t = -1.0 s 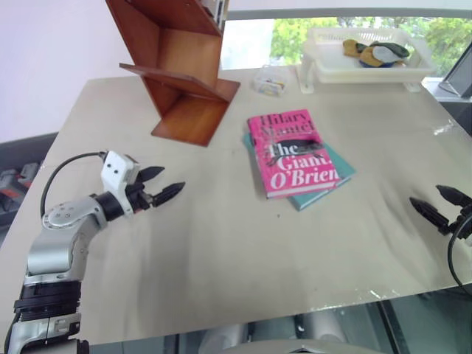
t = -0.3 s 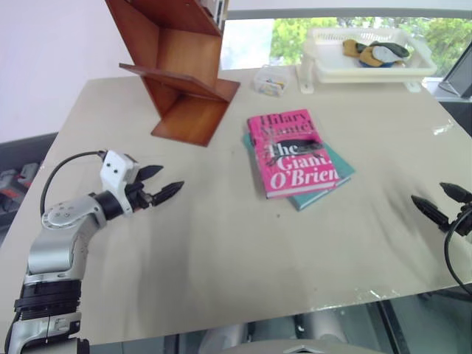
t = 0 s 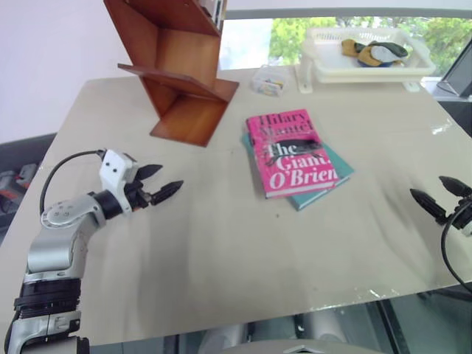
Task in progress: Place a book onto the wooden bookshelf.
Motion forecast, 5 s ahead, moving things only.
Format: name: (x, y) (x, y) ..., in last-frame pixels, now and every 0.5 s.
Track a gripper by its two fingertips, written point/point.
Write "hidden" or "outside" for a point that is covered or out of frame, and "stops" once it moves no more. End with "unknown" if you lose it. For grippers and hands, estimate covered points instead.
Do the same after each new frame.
pink hardcover book: (290, 152) (290, 152) (282, 152) (282, 152) (282, 152) (282, 152) (273, 153) (265, 155) (253, 165) (239, 182) (239, 184)
teal hardcover book: (297, 158) (297, 158) (290, 157) (290, 157) (290, 157) (290, 157) (282, 159) (275, 161) (265, 170) (253, 185) (253, 187)
left gripper: (184, 181)/(163, 166) (184, 174)/(167, 153) (179, 190)/(165, 164) (178, 191)/(163, 164) (176, 190)/(161, 163) (175, 189)/(159, 163) (174, 187)/(158, 161) (172, 186)/(156, 159) (172, 186)/(156, 160) (173, 187)/(157, 161) (180, 193)/(165, 170)
right gripper: (409, 189)/(439, 176) (384, 140)/(414, 139) (342, 142)/(362, 144) (333, 143)/(351, 145) (327, 150)/(344, 149) (323, 157)/(339, 154) (315, 172)/(328, 161) (307, 186)/(317, 168) (304, 201)/(309, 178) (307, 218)/(305, 191) (353, 223)/(353, 192)

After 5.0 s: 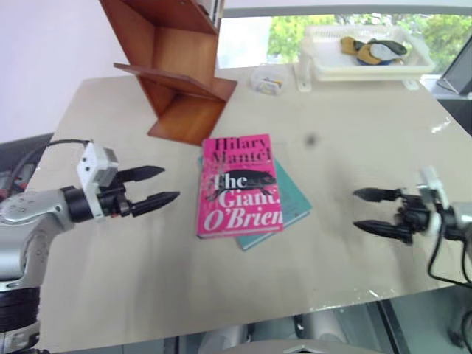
pink hardcover book: (239, 184) (241, 184) (257, 159) (280, 118) (304, 77) (269, 44) (227, 49) (185, 54) (176, 60) stops
teal hardcover book: (253, 187) (255, 186) (258, 186) (261, 187) (263, 187) (263, 187) stops
left gripper: (180, 193)/(165, 170) (206, 194)/(197, 195) (229, 178)/(220, 181) (244, 146)/(236, 142) (258, 114)/(252, 104) (234, 71)/(230, 57) (209, 68)/(205, 53) (183, 64)/(181, 49) (173, 73)/(171, 40) (158, 74)/(155, 33) (133, 63)/(131, 21)
right gripper: (353, 223)/(353, 192) (391, 221)/(388, 176) (400, 211)/(399, 164) (405, 194)/(410, 152) (410, 177)/(420, 140) (422, 162)/(435, 127) (438, 147)/(452, 113) (453, 131)/(469, 99) (455, 129)/(471, 97) (453, 129)/(471, 90) (449, 136)/(459, 93)

